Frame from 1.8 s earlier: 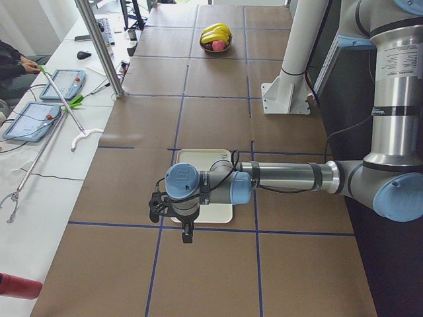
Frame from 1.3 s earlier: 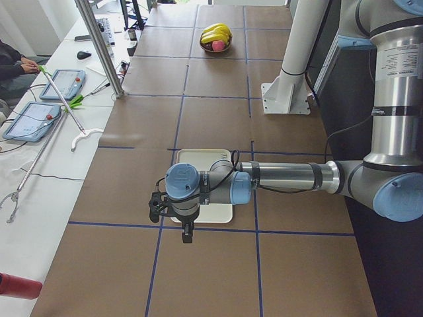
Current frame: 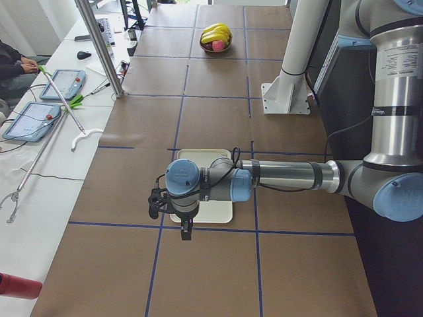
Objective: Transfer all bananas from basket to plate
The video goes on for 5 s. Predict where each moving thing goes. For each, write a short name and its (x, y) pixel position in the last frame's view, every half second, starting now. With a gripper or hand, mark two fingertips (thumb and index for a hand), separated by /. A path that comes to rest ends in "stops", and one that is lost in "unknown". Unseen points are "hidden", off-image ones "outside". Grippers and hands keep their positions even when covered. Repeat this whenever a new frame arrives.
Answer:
hand on the left: (31, 63)/(37, 65) (33, 60)/(38, 64) (33, 61)/(38, 65) (31, 64)/(36, 66) (31, 65)/(36, 67) (31, 65)/(36, 67) (31, 64)/(35, 66) (26, 56)/(27, 57) (21, 48)/(18, 49) (16, 40)/(10, 41) (25, 39)/(26, 41)
hand on the right: (34, 66)/(39, 69) (33, 66)/(39, 69) (33, 66)/(39, 69) (34, 66)/(40, 69) (35, 67)/(40, 69) (35, 67)/(40, 69) (35, 66)/(40, 68) (34, 57)/(39, 60) (33, 49)/(38, 52) (32, 40)/(36, 44) (38, 40)/(43, 43)
robot's left gripper: (188, 234)/(190, 209) (188, 232)/(189, 207) (185, 228)/(186, 203) (184, 223)/(185, 199) stops
robot's right gripper: outside (208, 0)/outside (212, 4)/outside (217, 10)/(217, 6) (219, 19)/(219, 14) (219, 22)/(219, 18) (220, 24)/(220, 20) (221, 25)/(220, 21) (221, 26)/(221, 22) stops

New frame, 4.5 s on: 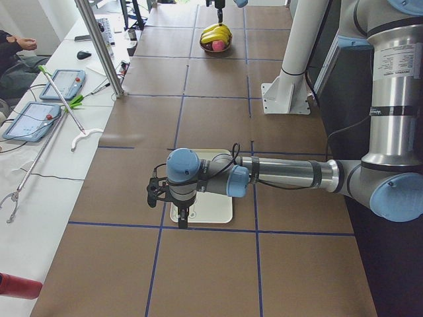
yellow banana: (215, 28) (215, 28) (213, 24) (208, 15) (200, 16) (195, 20) (201, 38) (208, 53) (214, 57) (220, 62) (222, 63)
hand on the left: (16, 40)/(9, 41) (25, 39)/(26, 41) (41, 37)/(46, 39) (67, 33)/(70, 35) (74, 34)/(79, 37) (81, 34)/(86, 37) (83, 34)/(88, 36) (81, 30)/(84, 32) (67, 18)/(66, 18) (52, 6)/(48, 4) (48, 4)/(44, 1)
hand on the right: (32, 40)/(36, 44) (38, 40)/(43, 43) (49, 40)/(54, 43) (68, 41)/(72, 43) (76, 40)/(80, 42) (82, 39)/(86, 41) (81, 40)/(86, 42) (81, 41)/(86, 42) (84, 41)/(89, 42) (87, 40)/(92, 42) (88, 40)/(93, 42)
robot's left gripper: (184, 223)/(185, 199) (184, 222)/(185, 198) (183, 222)/(184, 198) (183, 222)/(184, 198) (182, 214)/(184, 191) (180, 174)/(179, 154) (178, 125)/(175, 106) (188, 87)/(184, 68) (203, 71)/(200, 53) (210, 67)/(208, 49) (214, 68)/(211, 51)
robot's right gripper: (221, 27)/(220, 23) (221, 28)/(221, 25) (220, 26)/(220, 24) (215, 13)/(215, 11) (205, 7)/(205, 6) (198, 21)/(199, 19) (203, 41)/(204, 41) (216, 54)/(216, 54) (225, 62)/(224, 63) stops

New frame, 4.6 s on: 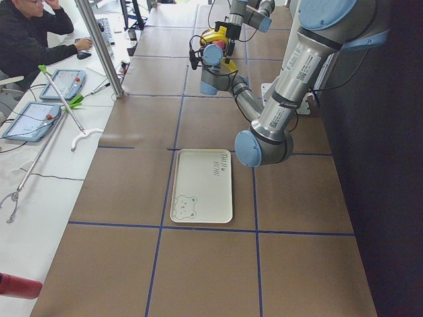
yellow banana: (222, 63) (222, 63) (222, 63) (220, 65) (215, 80) (209, 118) (202, 156) (198, 187) (199, 196) (199, 201) (199, 202)
robot's left gripper: (211, 67)/(209, 50) (215, 68)/(212, 51) (216, 65)/(215, 55) (216, 63)/(215, 57) (205, 72)/(204, 66) (189, 111)/(188, 105) (189, 165)/(188, 158) (195, 189)/(194, 182) (195, 197)/(194, 191) (194, 200)/(192, 184) (195, 170)/(193, 153)
robot's right gripper: (227, 64)/(226, 64) (227, 64)/(226, 64) (227, 64)/(226, 64) (228, 62)/(226, 63) (228, 56)/(226, 58) (221, 51)/(220, 51) (211, 45)/(212, 43) (210, 44)/(211, 42) (209, 44)/(210, 41) (209, 43)/(210, 40) (211, 35)/(210, 31)

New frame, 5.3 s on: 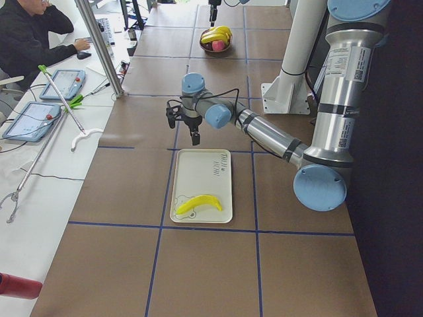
yellow banana: (219, 31) (219, 31) (219, 31) (219, 31) (219, 31) (219, 31) (219, 31) (216, 26) (210, 16) (202, 24) (194, 34)
robot's left gripper: (195, 143)/(192, 127) (204, 118)/(199, 104) (207, 113)/(202, 99) (207, 111)/(202, 97) (208, 111)/(202, 98) (208, 111)/(202, 97) (208, 111)/(202, 97) (208, 111)/(202, 97) (208, 110)/(203, 96) (208, 105)/(203, 91) (208, 88)/(202, 73)
robot's right gripper: (213, 26)/(212, 21) (219, 16)/(220, 12) (222, 20)/(223, 16) (220, 23)/(222, 20) (220, 25)/(222, 22) (222, 28)/(224, 25) (222, 29)/(224, 26) (222, 29)/(223, 28) (215, 16)/(216, 15) (206, 13)/(206, 12) (200, 32)/(200, 31)

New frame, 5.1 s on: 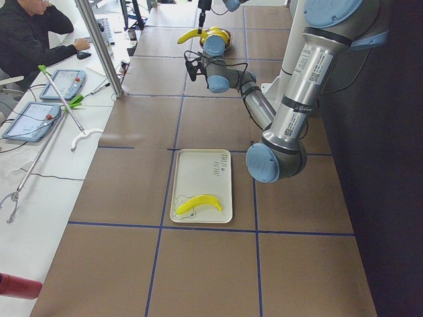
yellow banana: (193, 35) (200, 46) (208, 57) (212, 63) (212, 63) (213, 63) (209, 84) (205, 115) (200, 146) (201, 171) (201, 177)
robot's left gripper: (209, 86)/(202, 71) (207, 74)/(199, 59) (206, 71)/(197, 56) (210, 69)/(202, 54) (213, 66)/(207, 55) (210, 64)/(207, 58) (204, 70)/(201, 64) (194, 107)/(192, 102) (194, 151)/(193, 146) (196, 173)/(195, 168) (195, 184)/(194, 179)
robot's right gripper: (200, 35)/(200, 34) (213, 54)/(212, 54) (221, 61)/(221, 60) (223, 62)/(222, 61) (223, 61)/(222, 61) (225, 60)/(223, 59) (228, 55)/(225, 54) (229, 44)/(226, 43) (222, 40)/(221, 37) stops

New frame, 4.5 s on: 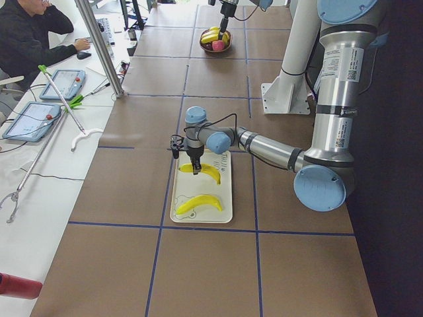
yellow banana: (201, 171) (201, 177) (200, 183) (200, 189) stops
robot's left gripper: (196, 173)/(195, 168) (195, 184)/(194, 179) (194, 184)/(191, 170) (196, 153)/(193, 139) (200, 121)/(195, 108) (209, 103)/(203, 90) (209, 95)/(204, 80) (209, 91)/(203, 76) stops
robot's right gripper: (220, 40)/(220, 37) (219, 40)/(219, 37) (218, 39)/(218, 35) (219, 29)/(218, 23) (222, 18)/(219, 12) (218, 21)/(216, 15) (216, 26)/(215, 21) (215, 27)/(215, 23) (221, 31)/(221, 27) (223, 33)/(222, 30) (223, 33)/(223, 30)

